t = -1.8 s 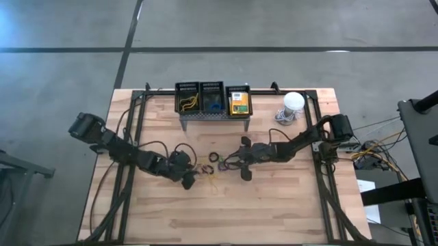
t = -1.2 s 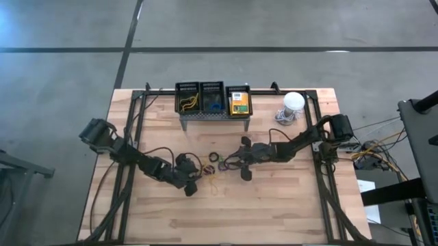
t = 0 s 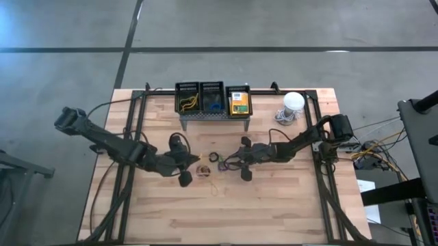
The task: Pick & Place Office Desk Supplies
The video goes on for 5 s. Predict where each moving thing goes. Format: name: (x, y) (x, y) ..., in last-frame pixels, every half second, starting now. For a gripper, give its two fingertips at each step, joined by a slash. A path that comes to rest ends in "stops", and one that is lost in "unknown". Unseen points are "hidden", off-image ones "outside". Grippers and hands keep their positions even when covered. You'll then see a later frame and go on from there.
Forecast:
yellow rubber band: (202, 169) (199, 171) (195, 174) (196, 177) (194, 176) (192, 173) (190, 171) (188, 170) (184, 166) (182, 155) (184, 133)
yellow rubber band: (198, 160) (197, 160) (195, 159) (195, 159) (195, 159) (195, 159) (195, 159) (194, 159) (188, 161) (183, 162) (183, 162)
robot's left gripper: (200, 158)/(200, 158) (180, 150)/(180, 150) (186, 165)/(186, 165) (184, 172)/(186, 177) (173, 170)/(177, 176) (177, 164)/(182, 169) (173, 174)/(176, 177) (179, 171)/(182, 174) (175, 168)/(175, 168) (184, 142)/(184, 142) (181, 89)/(181, 89)

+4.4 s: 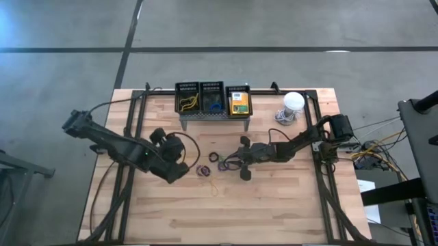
yellow rubber band: (181, 159) (184, 136) (187, 113) (188, 99) stops
purple rubber band: (223, 166) (223, 166) (223, 166) (223, 166) (223, 166) (223, 166) (223, 166) (220, 161) (217, 156) (212, 124) (211, 101)
robot's left gripper: (183, 146)/(183, 146) (183, 96)/(183, 96) (177, 82)/(178, 83) (183, 90)/(188, 94) (201, 152)/(203, 158) (189, 152)/(192, 155) (192, 152)/(196, 156) (194, 156)/(197, 159) stops
robot's right gripper: (228, 162)/(228, 158) (228, 161)/(228, 158) (227, 161)/(227, 158) (227, 161)/(227, 158) (225, 161)/(225, 156) (219, 166)/(219, 158) (217, 164)/(218, 155) (227, 166)/(229, 159) (227, 161)/(227, 161) (215, 123)/(215, 123) (214, 99)/(216, 96)

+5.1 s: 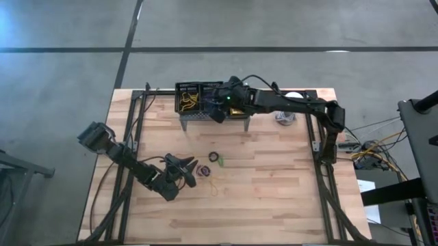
green rubber band: (220, 161) (220, 161) (220, 161) (220, 161) (220, 162) (214, 147) (207, 118) (205, 100) hidden (211, 103) (211, 103)
robot's right gripper: (214, 99)/(216, 95) (214, 131)/(216, 123) (225, 166)/(226, 159) (220, 160)/(223, 155) (224, 160)/(224, 159) (222, 152)/(222, 152) (209, 105)/(209, 105) (210, 100)/(211, 98) (210, 107)/(213, 100) (230, 161)/(231, 155) (230, 172)/(231, 163)

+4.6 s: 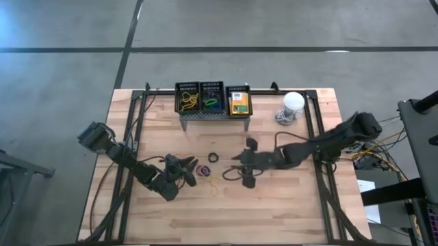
yellow rubber band: (183, 162) hidden hidden hidden hidden (191, 130) (188, 98) (189, 96) stops
robot's left gripper: (195, 157)/(198, 160) (200, 169)/(203, 173) (186, 170)/(189, 174) (193, 156)/(196, 162) (200, 165)/(200, 165) (191, 117)/(191, 117) (177, 69)/(178, 70) (180, 80)/(183, 84) (194, 118)/(198, 123) (198, 169)/(200, 175) (203, 149)/(206, 154)
robot's right gripper: (231, 165)/(232, 159) (230, 173)/(230, 165) (227, 177)/(228, 170) (221, 169)/(222, 163) (221, 165)/(221, 160) (221, 166)/(222, 161) (222, 166)/(222, 161) stops

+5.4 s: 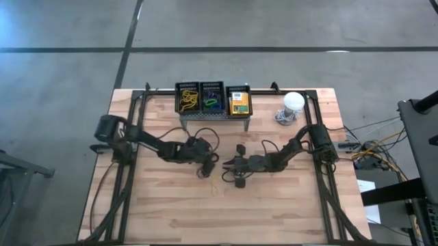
yellow rubber band: (213, 186) (213, 186) (213, 186) (213, 186) (213, 186) (213, 186) (213, 186) (213, 186) (213, 185) (213, 180) (219, 173)
black rubber band: (214, 157) (213, 156) (220, 118) (216, 109) (211, 101) stops
robot's left gripper: (209, 151)/(213, 156) (211, 152)/(211, 153) (213, 103)/(214, 104) (205, 91)/(208, 94) (210, 113)/(214, 119) (205, 170)/(207, 176) (198, 171)/(200, 177) (199, 165)/(202, 170) (200, 162)/(202, 168) (206, 165)/(208, 171) (223, 163)/(225, 171)
robot's right gripper: (223, 167)/(223, 164) (223, 167)/(223, 165) (223, 167)/(223, 165) (223, 167)/(223, 165) (223, 167)/(223, 165) (217, 166)/(217, 164) (219, 177)/(218, 173) (223, 182)/(221, 173) (221, 176)/(221, 174) (220, 165)/(220, 165) (228, 160)/(228, 160)

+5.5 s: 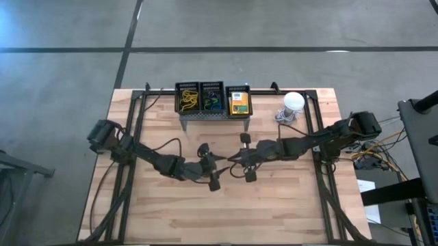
yellow rubber band: (224, 166) (214, 142) (203, 119) (197, 106) (193, 101) (191, 98) stops
robot's left gripper: (227, 159)/(229, 168) (226, 162)/(226, 163) (208, 133)/(208, 133) (187, 88)/(188, 88) (183, 90)/(186, 92) (182, 108)/(189, 115) (184, 86)/(191, 93) (179, 90)/(189, 97) (172, 94)/(185, 100) (168, 108)/(179, 113) (163, 107)/(174, 111)
robot's right gripper: (228, 160)/(228, 160) (228, 160)/(228, 160) (237, 155)/(237, 152) (238, 155)/(238, 153) (238, 155)/(238, 153) (234, 158)/(234, 156) (226, 160)/(226, 158) stops

